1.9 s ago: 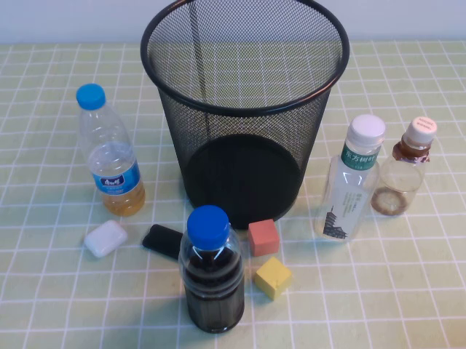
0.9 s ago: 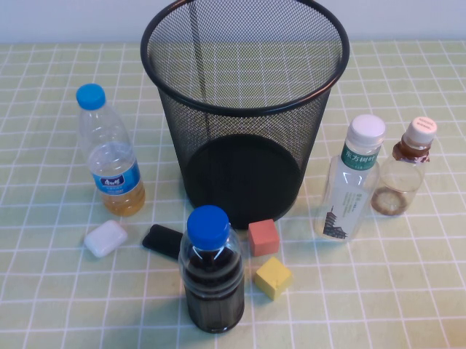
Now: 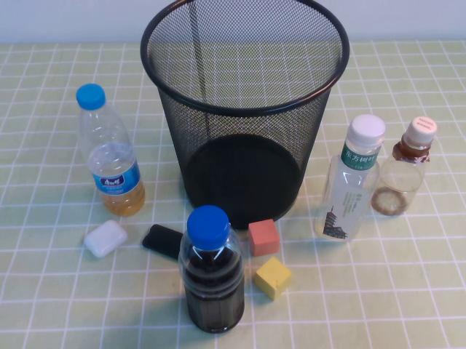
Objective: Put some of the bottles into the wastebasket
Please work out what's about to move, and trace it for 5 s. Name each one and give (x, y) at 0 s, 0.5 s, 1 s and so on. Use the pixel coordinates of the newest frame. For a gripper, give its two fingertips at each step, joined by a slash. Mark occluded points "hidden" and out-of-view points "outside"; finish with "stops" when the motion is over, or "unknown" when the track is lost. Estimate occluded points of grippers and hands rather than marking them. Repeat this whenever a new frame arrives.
clear bottle with brown neck label: (403, 169) (403, 169) (403, 169) (403, 169) (403, 169) (403, 168) (420, 115) (387, 32) (322, 12) (269, 72) (263, 111)
black robot gripper: outside outside outside (453, 118)/(457, 93) (427, 128)/(432, 102) (407, 133)/(417, 109) (432, 78)/(443, 58) outside outside (279, 37)/(296, 15) (258, 87)/(271, 58)

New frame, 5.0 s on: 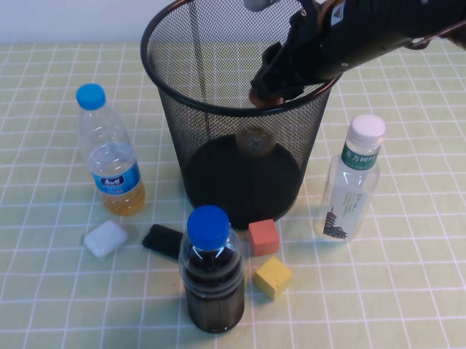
clear bottle with brown neck label: (263, 111) (249, 134) (250, 157) (248, 166) stops
white-capped bottle with green neck label: (352, 181) (352, 181) (352, 181) (352, 181) (352, 181) (349, 182) (361, 157) (396, 71) (348, 4) (247, 36) (236, 110)
black robot gripper: (258, 87)/(271, 58) (271, 55)/(285, 16) (386, 84)/(381, 36) (403, 136)/(395, 92) (362, 151)/(367, 118) (344, 145)/(358, 117) (354, 121)/(373, 91) (396, 47)/(421, 15) outside (234, 20)/(250, 10) (208, 84)/(220, 44)

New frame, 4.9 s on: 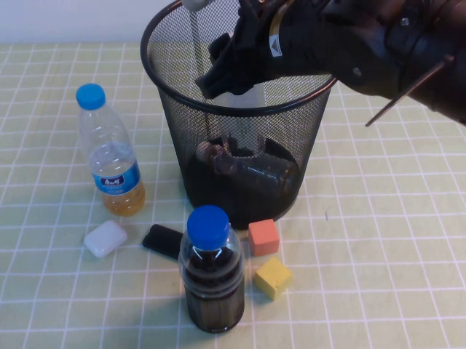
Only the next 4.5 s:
white-capped bottle with green neck label: (240, 104) (220, 133) stops
black robot gripper: (204, 89)/(217, 49) (222, 63)/(233, 22) outside outside outside outside outside outside outside outside

